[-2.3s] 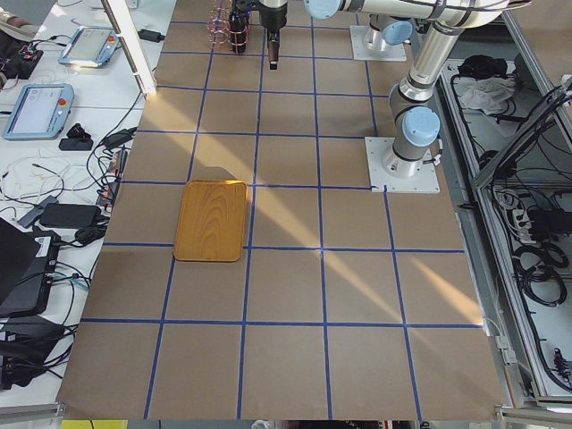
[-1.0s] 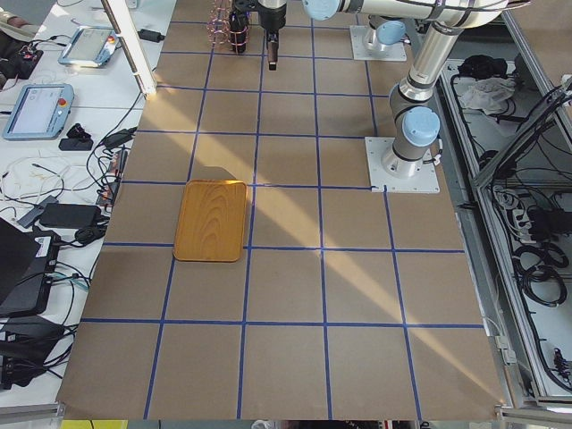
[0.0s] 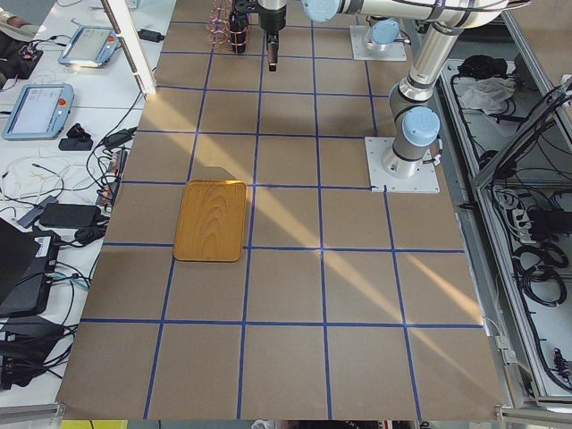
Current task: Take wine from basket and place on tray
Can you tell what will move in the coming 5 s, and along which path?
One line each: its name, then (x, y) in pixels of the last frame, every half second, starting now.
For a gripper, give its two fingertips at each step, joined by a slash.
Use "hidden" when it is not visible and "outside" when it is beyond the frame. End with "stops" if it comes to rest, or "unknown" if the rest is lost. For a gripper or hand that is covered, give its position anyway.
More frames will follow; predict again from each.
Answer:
robot's left gripper: (273, 72)/(272, 53) (273, 71)/(272, 53) (273, 71)/(272, 53) (273, 72)/(272, 54) (273, 72)/(272, 54) (273, 72)/(272, 54) (273, 72)/(272, 54) (272, 73)/(272, 55) (272, 74)/(271, 56) (272, 76)/(270, 58) (269, 86)/(267, 67)
robot's right gripper: outside outside outside outside outside outside outside outside outside (263, 28)/(265, 24) (268, 52)/(270, 47)

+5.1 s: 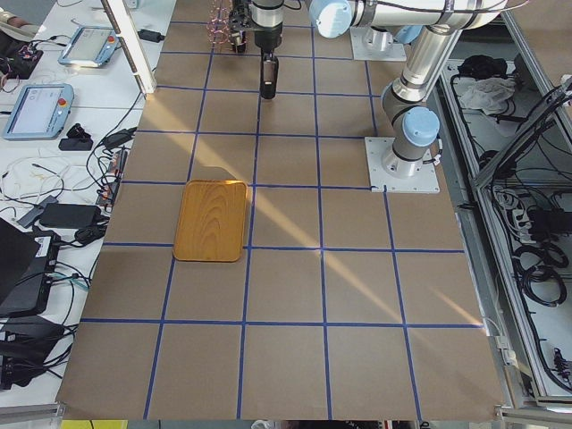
dark wine bottle: (269, 73) (267, 88) (264, 102) (266, 105) stops
robot's left gripper: (268, 89)/(267, 70) (268, 100)/(266, 79) (269, 105)/(265, 84) (270, 106)/(266, 85) (270, 105)/(266, 85) (270, 105)/(266, 84) (273, 105)/(269, 84) (273, 106)/(269, 85) (274, 104)/(270, 83) (269, 91)/(268, 71) (268, 75)/(269, 56)
robot's right gripper: (268, 55)/(270, 50) (267, 69)/(269, 65) (264, 83)/(266, 78) (266, 90)/(267, 85) (270, 90)/(271, 84) (269, 90)/(270, 84) (269, 90)/(270, 85) (269, 92)/(271, 81) (269, 72)/(273, 58) (272, 23)/(276, 10) outside

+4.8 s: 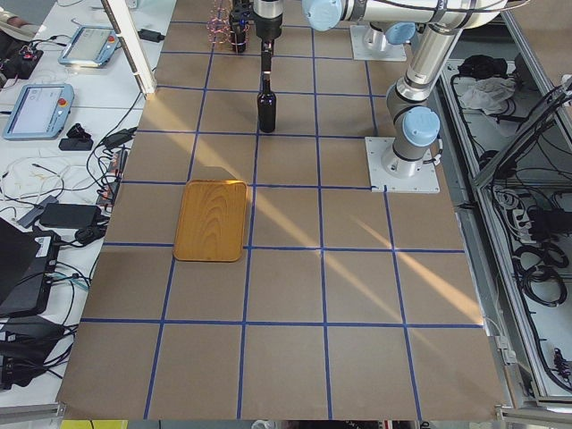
robot's left gripper: (267, 80)/(268, 61) (268, 72)/(269, 54) (271, 83)/(273, 66) (272, 92)/(274, 76) (273, 94)/(274, 82) (273, 88)/(273, 87) (272, 88)/(273, 85) (268, 91)/(270, 75) (266, 92)/(267, 77) (268, 92)/(269, 79) (268, 90)/(268, 83)

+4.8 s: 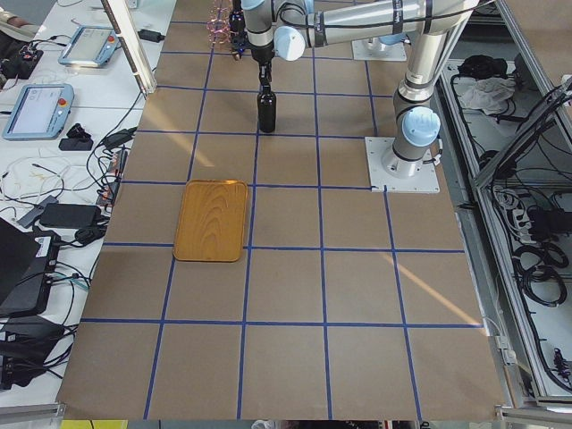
dark wine bottle: (266, 107) (260, 106) (254, 106) (237, 138) (219, 170) (207, 188) (204, 197) (206, 202) stops
robot's left gripper: (268, 91)/(269, 82) (267, 88)/(267, 82) (256, 85)/(257, 79) (239, 117)/(241, 109) (219, 154)/(223, 146) (204, 176)/(208, 167) (203, 186)/(207, 177) (204, 188)/(208, 180) (204, 189)/(210, 178) (208, 187)/(220, 163) (226, 157)/(234, 134)

